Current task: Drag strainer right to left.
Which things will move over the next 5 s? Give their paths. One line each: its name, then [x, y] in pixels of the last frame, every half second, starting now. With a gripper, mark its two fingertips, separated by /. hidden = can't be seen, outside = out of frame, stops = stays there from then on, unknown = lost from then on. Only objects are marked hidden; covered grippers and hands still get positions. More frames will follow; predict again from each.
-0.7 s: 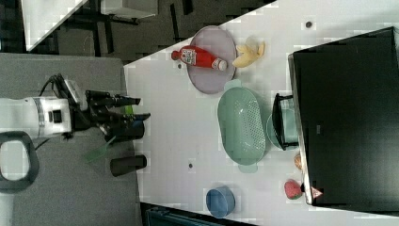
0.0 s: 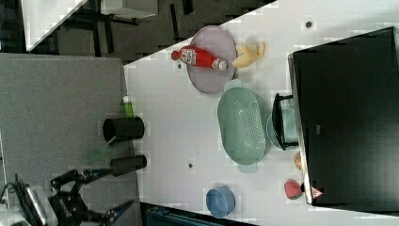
green strainer: [242, 126] [242, 126] [242, 126] [240, 127] [236, 128] [227, 131] [212, 136] [198, 139] [187, 138] [178, 136] [171, 139]
robot gripper: [114, 170]/[134, 201] [184, 149]/[194, 177] [232, 132]/[236, 158] [238, 125]/[241, 149] [232, 123]/[235, 147] [222, 126]/[224, 148] [208, 130]/[210, 152] [195, 132]/[196, 153] [186, 130]/[187, 151] [179, 128]/[180, 148] [171, 132]/[173, 151]

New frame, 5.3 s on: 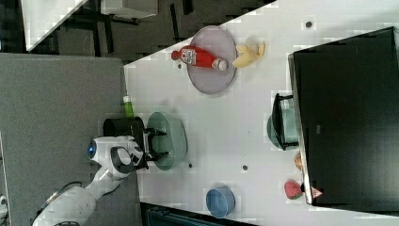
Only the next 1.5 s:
robot gripper: [167, 134]/[169, 152] [168, 135]/[169, 154] [143, 116]/[145, 142] [128, 105]/[131, 135]

